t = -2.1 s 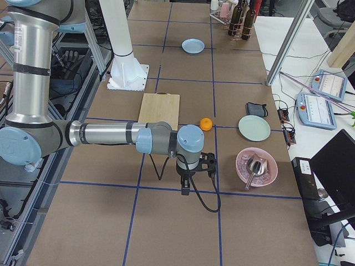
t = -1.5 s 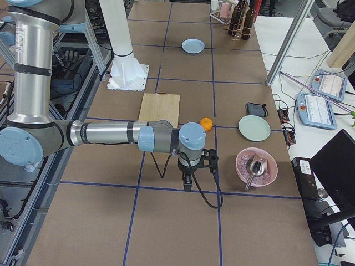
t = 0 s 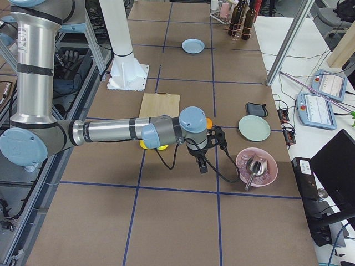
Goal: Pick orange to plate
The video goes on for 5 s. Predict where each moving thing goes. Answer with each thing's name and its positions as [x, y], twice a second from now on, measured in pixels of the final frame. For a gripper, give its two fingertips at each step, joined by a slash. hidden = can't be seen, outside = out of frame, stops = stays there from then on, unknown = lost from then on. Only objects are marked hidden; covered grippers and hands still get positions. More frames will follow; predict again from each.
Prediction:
light blue plate: [193, 46] [193, 46] [193, 46] [194, 47] [195, 48] [199, 58] [202, 67] [202, 73] [200, 76] [198, 79] [198, 79]
robot's left gripper: [206, 10]/[203, 13] [202, 26]/[200, 29] [199, 37]/[198, 41] [198, 42]/[198, 43] [197, 43]/[197, 43] [202, 47]/[202, 47] [207, 60]/[207, 60] [202, 70]/[202, 70] [201, 71]/[201, 72] [209, 57]/[205, 61] [221, 16]/[215, 22]

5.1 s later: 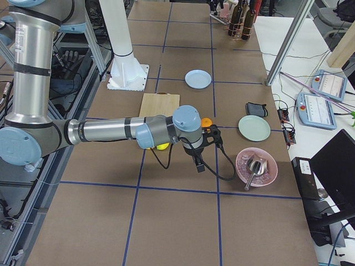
orange: [206, 124] hidden hidden hidden [206, 124] [206, 124] [206, 124] [206, 124] [206, 121] [207, 96] [207, 72]
robot's left gripper: [222, 12]/[216, 18] outside outside stops
robot's right gripper: [195, 150]/[201, 168] [195, 149]/[201, 167] [200, 143]/[207, 160] [208, 127]/[213, 142] [209, 115]/[212, 127] [208, 115]/[211, 127] [207, 116]/[210, 128] [205, 119]/[208, 130] [206, 119]/[208, 128] [210, 91]/[212, 99] [208, 70]/[208, 77]

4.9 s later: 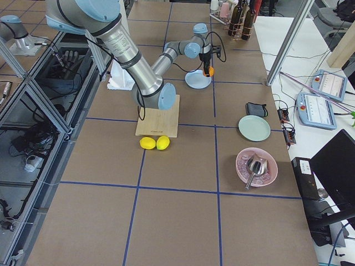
orange: [209, 71] [202, 74] [200, 76] stops
robot's right gripper: [209, 70]/[209, 77] [203, 72]/[202, 78] [200, 76]/[199, 82] [199, 75]/[198, 81] [204, 67]/[203, 75] [220, 68]/[223, 77] [230, 104]/[238, 116] [210, 152]/[216, 167] [196, 170]/[200, 188] stops

